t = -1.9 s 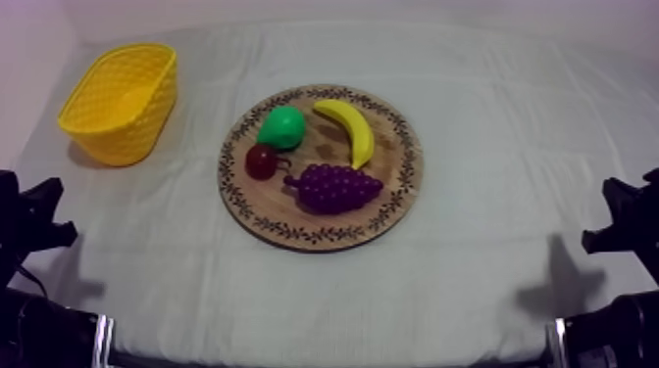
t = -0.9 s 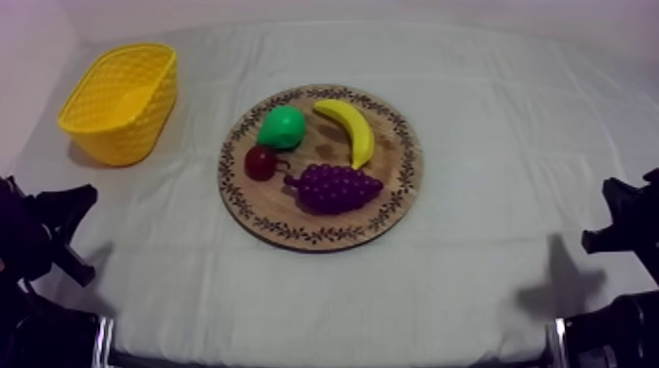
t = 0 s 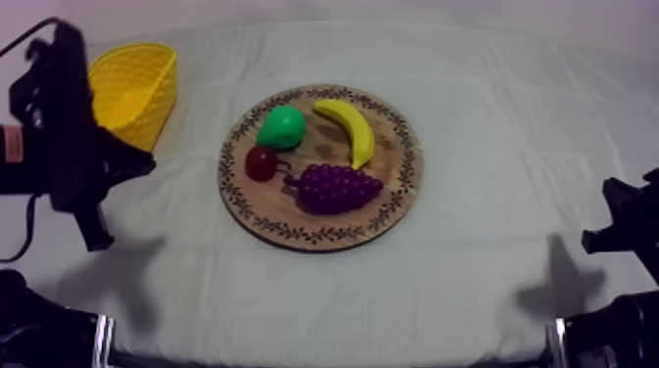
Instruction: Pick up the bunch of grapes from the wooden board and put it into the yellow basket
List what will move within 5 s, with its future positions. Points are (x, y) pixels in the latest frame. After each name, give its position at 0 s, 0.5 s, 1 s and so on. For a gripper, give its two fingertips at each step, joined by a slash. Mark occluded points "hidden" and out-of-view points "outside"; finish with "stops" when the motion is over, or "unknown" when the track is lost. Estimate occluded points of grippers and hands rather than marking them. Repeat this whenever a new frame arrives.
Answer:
purple bunch of grapes: (335, 188) (335, 188) (335, 188) (335, 188) (335, 188) (335, 188) (335, 188) (335, 188) (335, 188) (333, 182) (331, 172)
robot's left gripper: (148, 170)/(148, 170) (213, 148)/(213, 148) (286, 138)/(286, 138) (309, 143)/(312, 150) (310, 141)/(324, 196) (310, 144)/(327, 216) (324, 150)/(342, 216) (325, 146)/(346, 205) (318, 156)/(339, 210) (319, 163)/(337, 204) (317, 151)/(336, 193)

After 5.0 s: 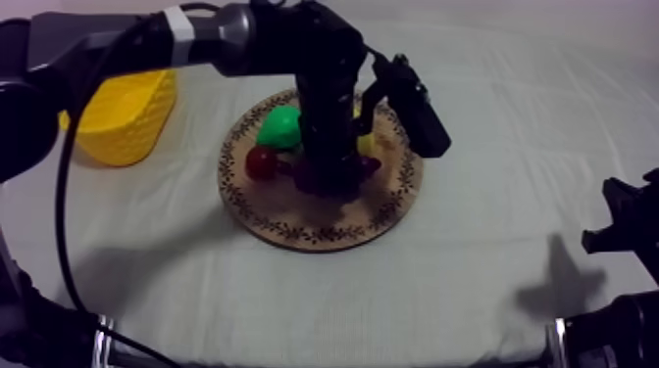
purple bunch of grapes: (331, 172) (299, 126) (268, 80) (216, 64) (158, 56) (101, 47) (113, 69) (132, 89) (141, 100) (139, 106) (138, 110)
robot's left gripper: (317, 151)/(336, 193) (309, 102)/(335, 146) (257, 61)/(288, 98) (160, 50)/(193, 71) (93, 38)/(127, 48) (88, 43)/(123, 50) (103, 69)/(136, 75) (103, 88)/(146, 94) (89, 84)/(132, 87) (82, 80)/(109, 78) (64, 109)/(76, 110)

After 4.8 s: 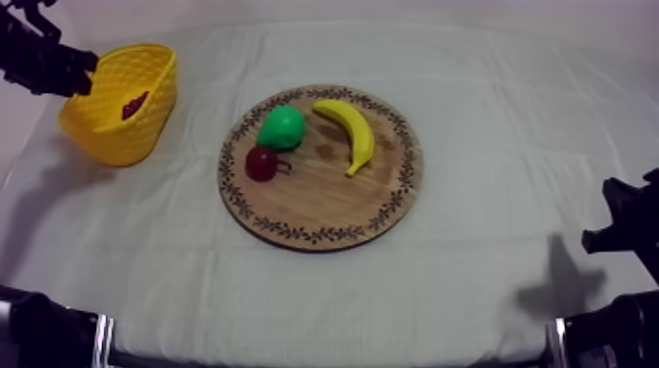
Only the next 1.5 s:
robot's left gripper: (68, 96)/(86, 96) (64, 131)/(66, 131) (70, 181)/(70, 181) (70, 193)/(71, 193)

